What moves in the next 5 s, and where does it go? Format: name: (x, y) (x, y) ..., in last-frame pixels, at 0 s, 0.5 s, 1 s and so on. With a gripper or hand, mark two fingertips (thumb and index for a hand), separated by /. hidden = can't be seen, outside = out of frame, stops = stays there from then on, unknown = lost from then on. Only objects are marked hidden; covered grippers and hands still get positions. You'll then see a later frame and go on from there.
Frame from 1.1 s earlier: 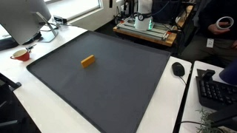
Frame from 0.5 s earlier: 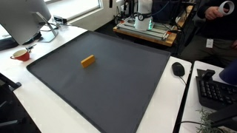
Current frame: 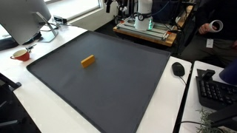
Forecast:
orange rectangular block: (88, 61) (88, 61) (88, 61) (88, 61) (88, 61) (88, 61) (88, 61) (88, 61) (87, 60) (87, 59) (86, 56)
white VR controller: (215, 27) (211, 29) (209, 30) (212, 31) (216, 32) (216, 32) (213, 32) (214, 31) (217, 26) (221, 20) (231, 16)
human hand on the left: (213, 26)/(207, 31) (209, 27)/(206, 33) (206, 29)/(206, 35) (210, 29)/(209, 36) (214, 29)/(212, 36) (214, 28)/(212, 36) (211, 28)/(209, 36) (211, 27)/(210, 36) (215, 22)/(213, 30) (219, 17)/(215, 25) (228, 13)/(227, 21)
gripper: (108, 12)/(118, 16) (105, 19)/(114, 23) (101, 28)/(110, 32) (96, 42)/(103, 46) (96, 45)/(104, 50) (95, 53)/(103, 57) (91, 56)/(97, 60) (89, 58)/(95, 61) (92, 60)/(95, 61) (91, 57)/(94, 58) (90, 54)/(92, 55)

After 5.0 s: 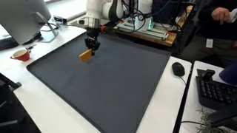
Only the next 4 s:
orange rectangular block: (86, 56) (86, 56) (86, 56) (86, 57) (87, 57) (88, 59) (90, 60) stops
white VR controller: (231, 16) (229, 15) (228, 18) (228, 22) (227, 25) (228, 18) (230, 11) hidden hidden
human hand on the left: (228, 13)/(227, 21) (225, 12)/(223, 20) (224, 15)/(222, 23) (224, 18)/(222, 26) (224, 21)/(221, 29) (225, 14)/(223, 22) (227, 8)/(225, 15) outside outside
gripper: (90, 54)/(92, 55) (90, 54)/(92, 55) (90, 54)/(92, 55) (90, 54)/(92, 55) (90, 55)/(93, 56) (93, 57)/(96, 59) (92, 57)/(97, 60) (91, 50)/(97, 53) (87, 34)/(94, 32)

